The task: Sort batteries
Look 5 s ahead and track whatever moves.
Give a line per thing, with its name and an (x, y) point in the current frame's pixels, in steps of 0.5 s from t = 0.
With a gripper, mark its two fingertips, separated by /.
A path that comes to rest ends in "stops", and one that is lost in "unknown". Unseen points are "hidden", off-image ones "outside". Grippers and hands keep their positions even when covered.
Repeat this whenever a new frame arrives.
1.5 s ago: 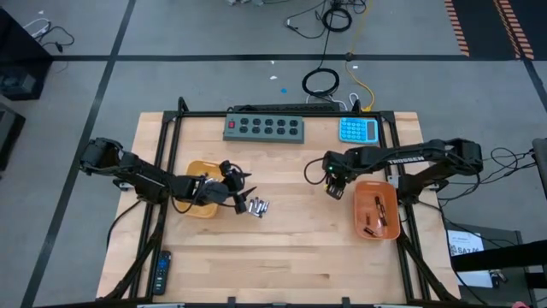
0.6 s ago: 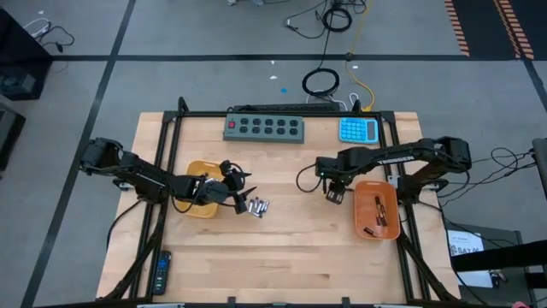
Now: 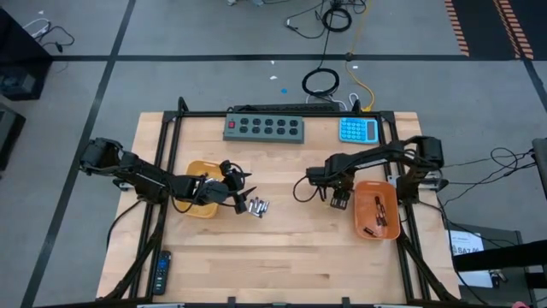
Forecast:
orange tray: (377, 210) (378, 211) (378, 213) (379, 215) (374, 214) (356, 209) stops
black battery: (349, 190) hidden hidden hidden hidden hidden hidden (337, 214) stops
robot's left gripper: (252, 175)/(257, 187) (251, 176)/(256, 188) (251, 176)/(255, 189) (250, 179)/(254, 192) (251, 180)/(255, 192) (252, 179)/(256, 192) (253, 195)/(253, 209) (248, 196)/(253, 207) (248, 199)/(253, 206) (243, 200)/(247, 207) (241, 200)/(242, 202)
robot's right gripper: (345, 194)/(347, 187) (347, 194)/(347, 193) (326, 189)/(326, 189) (355, 209)/(356, 209) (355, 222)/(357, 219) (336, 202)/(339, 196) (327, 181)/(330, 176) (304, 171)/(306, 167) (298, 173)/(300, 169) stops

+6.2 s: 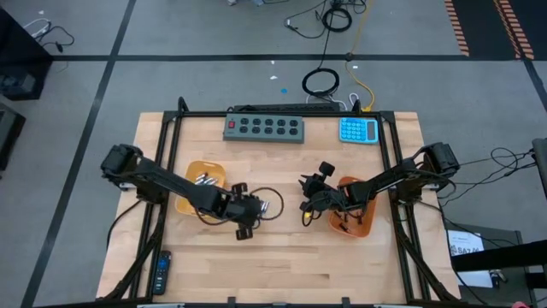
small silver battery: (266, 207) (266, 207) (266, 207) (266, 207) (266, 207) (266, 207) (267, 208) (272, 209) (276, 210) (282, 211) (289, 213)
robot's left gripper: (255, 206)/(256, 217) (255, 212)/(255, 221) (255, 214)/(255, 220) (245, 211)/(245, 212) (208, 185)/(212, 191) (238, 187)/(244, 196) (251, 195)/(256, 202) (254, 199)/(259, 206) (253, 203)/(254, 204) (217, 187)/(218, 188) (223, 182)/(231, 193)

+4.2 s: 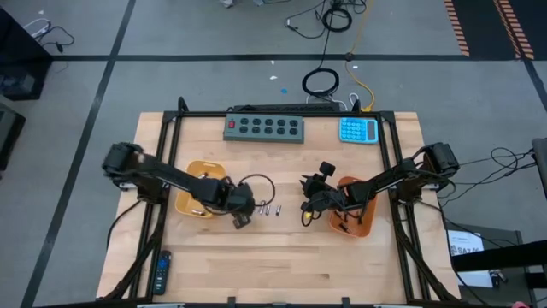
small silver battery: (279, 210) (285, 211) (292, 214) (300, 215) hidden hidden hidden hidden hidden hidden hidden
robot's left gripper: (243, 201)/(243, 203) (209, 185)/(213, 189) (245, 190)/(252, 200) (266, 195)/(270, 206) (269, 200)/(272, 212) (259, 196)/(262, 207) (254, 193)/(257, 205) (253, 193)/(255, 205) stops
robot's right gripper: (300, 179)/(302, 175) (300, 179)/(302, 176) (300, 179)/(302, 176) (297, 195)/(298, 191) (310, 213)/(306, 204) (323, 221)/(317, 214) (326, 224)/(320, 217) (330, 218)/(324, 211) (320, 222)/(314, 215) (318, 226)/(313, 219) (314, 223)/(313, 222)

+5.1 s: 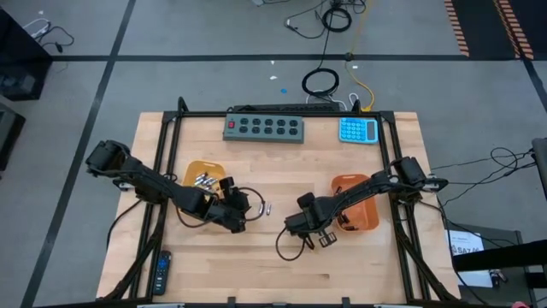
small silver battery: hidden hidden (276, 209) (273, 204) (262, 196) hidden hidden hidden hidden hidden hidden
robot's left gripper: (249, 195)/(251, 206) (258, 201)/(261, 213) (274, 206)/(276, 218) (279, 203)/(279, 206) (257, 195)/(257, 197) (209, 187)/(215, 193) (238, 192)/(243, 202) (248, 196)/(253, 206) (259, 201)/(263, 211) (259, 196)/(264, 205) (244, 202)/(245, 204)
robot's right gripper: (312, 222)/(312, 221) (278, 213)/(278, 213) (275, 210)/(275, 210) (275, 208)/(275, 206) (268, 206)/(269, 194) (268, 202)/(269, 193) (273, 214)/(275, 206) (277, 221)/(278, 212) (277, 221)/(279, 212) (276, 219)/(278, 210) (271, 203)/(273, 194)

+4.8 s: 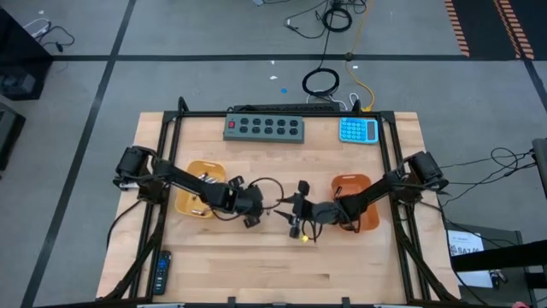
small silver battery: (268, 210) (268, 210) (268, 210) hidden hidden hidden hidden hidden (203, 207) stops
robot's left gripper: (251, 200)/(252, 202) (213, 192)/(215, 194) (217, 185)/(227, 197) (261, 197)/(267, 208) (266, 209)/(268, 215) (258, 207)/(258, 208) (215, 192)/(216, 193) (213, 181)/(220, 191) (219, 174)/(222, 181) (210, 158)/(211, 159) (203, 152)/(204, 154)
robot's right gripper: (273, 209)/(276, 200) (268, 199)/(269, 190) (271, 210)/(273, 202) (279, 208)/(283, 200) (282, 208)/(286, 200) (282, 205)/(286, 197) (271, 202)/(272, 194) (278, 199)/(278, 191) (318, 169)/(319, 161) (337, 151)/(339, 144) (361, 147)/(361, 143)

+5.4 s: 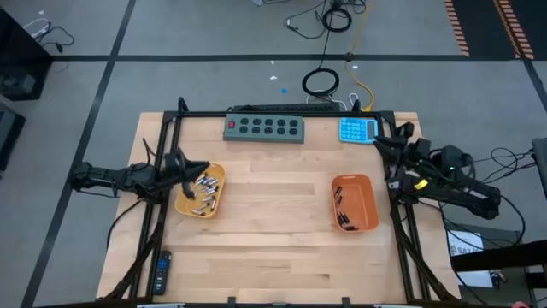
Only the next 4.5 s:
robot's left gripper: (209, 162)/(209, 163) (213, 183)/(213, 185) stops
robot's right gripper: (374, 140)/(375, 137) (360, 159)/(360, 156) (357, 144)/(358, 141) stops

